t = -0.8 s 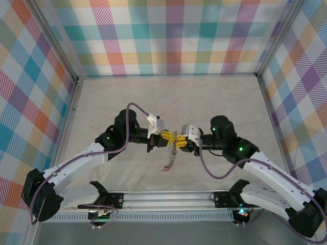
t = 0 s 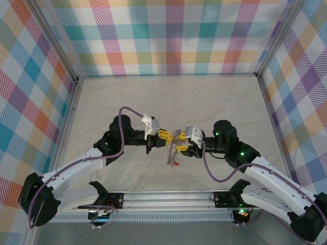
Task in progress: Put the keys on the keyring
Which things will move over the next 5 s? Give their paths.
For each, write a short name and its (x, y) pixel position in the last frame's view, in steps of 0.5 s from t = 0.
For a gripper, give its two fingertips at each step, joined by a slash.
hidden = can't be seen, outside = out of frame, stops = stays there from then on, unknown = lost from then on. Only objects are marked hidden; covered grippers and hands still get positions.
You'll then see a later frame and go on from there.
metal keyring with tagged keys: (174, 148) (175, 149) (174, 150) (172, 151) (171, 153) (173, 151) (179, 147) (186, 142) (176, 139) (147, 145) (140, 151)
robot's left gripper: (172, 138)/(172, 138) (173, 140)/(173, 140) (173, 139)/(173, 140) (172, 141)/(172, 141) (171, 144)/(171, 144) (172, 139)/(172, 141) (163, 128)/(167, 135) (142, 110)/(156, 118) (116, 112)/(133, 112) (98, 115)/(114, 109) (100, 115)/(117, 110)
robot's right gripper: (177, 147)/(178, 139) (175, 150)/(176, 141) (173, 149)/(174, 146) (176, 148)/(176, 147) (177, 143)/(177, 143) (179, 139)/(179, 139) (198, 138)/(198, 137) (207, 128)/(206, 127) (178, 123)/(178, 123) (144, 137)/(144, 137) (146, 140)/(146, 140)

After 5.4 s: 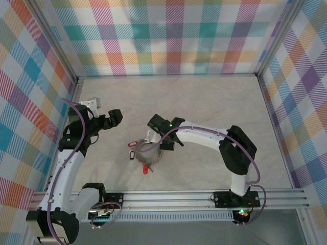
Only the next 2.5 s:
metal keyring with tagged keys: (146, 152) (159, 151) (162, 151) stops
robot's left gripper: (103, 116)/(119, 112) (101, 123)/(118, 118) (95, 128)/(113, 123) (97, 124)/(116, 122) (106, 124)/(123, 124) (106, 122)/(122, 122)
robot's right gripper: (165, 142)/(165, 141) (184, 146)/(184, 145) (195, 146)/(195, 141) (199, 121)/(215, 108) (213, 125)/(229, 123) (216, 117)/(232, 116)

